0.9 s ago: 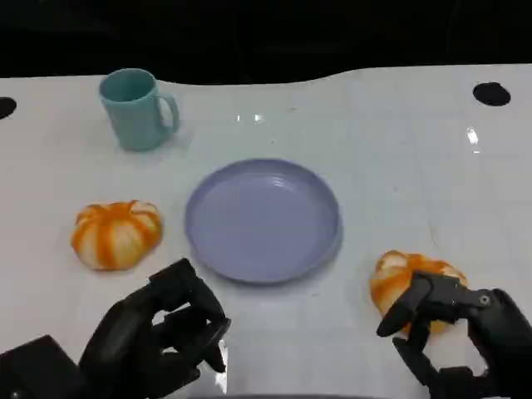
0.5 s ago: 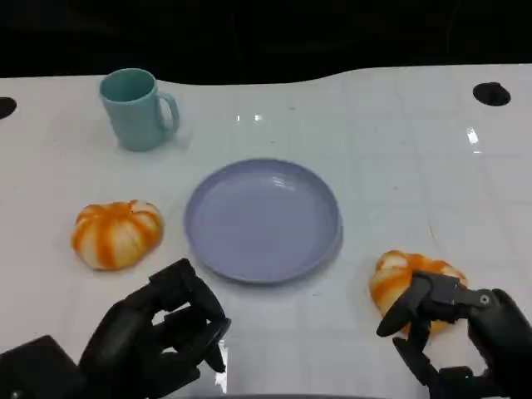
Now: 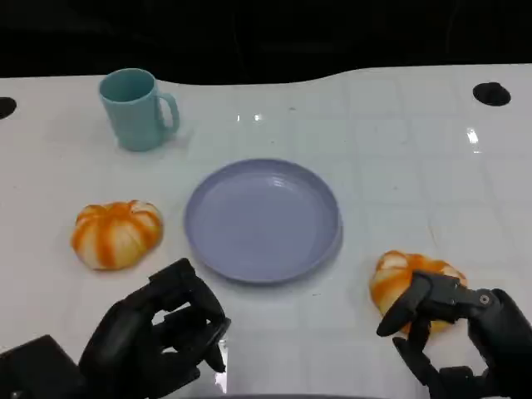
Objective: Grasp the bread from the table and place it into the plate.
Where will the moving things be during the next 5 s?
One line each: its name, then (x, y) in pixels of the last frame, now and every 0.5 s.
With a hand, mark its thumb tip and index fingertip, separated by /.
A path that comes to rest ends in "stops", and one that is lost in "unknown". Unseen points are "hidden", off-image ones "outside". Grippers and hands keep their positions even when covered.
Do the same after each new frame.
orange-striped bread roll: (417, 293) (417, 293) (417, 293) (417, 293) (417, 293) (417, 293) (415, 292) (410, 288) (405, 264) (406, 237) (384, 181)
left robot hand: (229, 320)/(223, 371) (229, 320)/(223, 371) (233, 320)/(226, 371) (237, 321)/(230, 372) (240, 322)/(234, 372) (243, 323)/(236, 373) (243, 323)/(236, 374) (242, 323)/(236, 374) (241, 324)/(235, 375) (238, 321)/(233, 371) (238, 317)/(232, 367)
right robot hand: (395, 340)/(379, 333) (394, 338)/(378, 332) (426, 350)/(390, 302) (459, 361)/(402, 272) (454, 359)/(393, 267) (437, 348)/(385, 267) (427, 335)/(382, 264) (416, 318)/(377, 259) (402, 294)/(376, 249) (399, 275)/(384, 224) (378, 222)/(365, 169)

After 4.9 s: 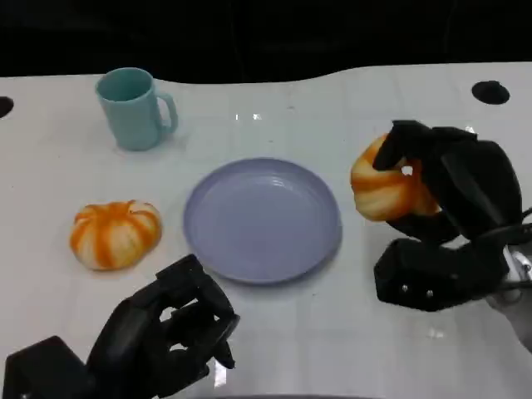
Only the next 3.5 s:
orange-striped bread roll: (396, 178) (339, 192) (290, 205) (268, 216) (247, 226) (234, 233) stops
left robot hand: (238, 316)/(232, 367) (240, 321)/(235, 371) (242, 326)/(237, 375) (244, 329)/(239, 378) (245, 332)/(240, 381) (245, 333)/(240, 382) (242, 332)/(236, 381) (239, 331)/(233, 380)
right robot hand: (388, 220)/(377, 167) (335, 231)/(318, 179) (297, 242)/(276, 189) (317, 257)/(294, 194) (337, 272)/(313, 200) (359, 291)/(335, 226) (385, 315)/(362, 284) (411, 340)/(390, 342)

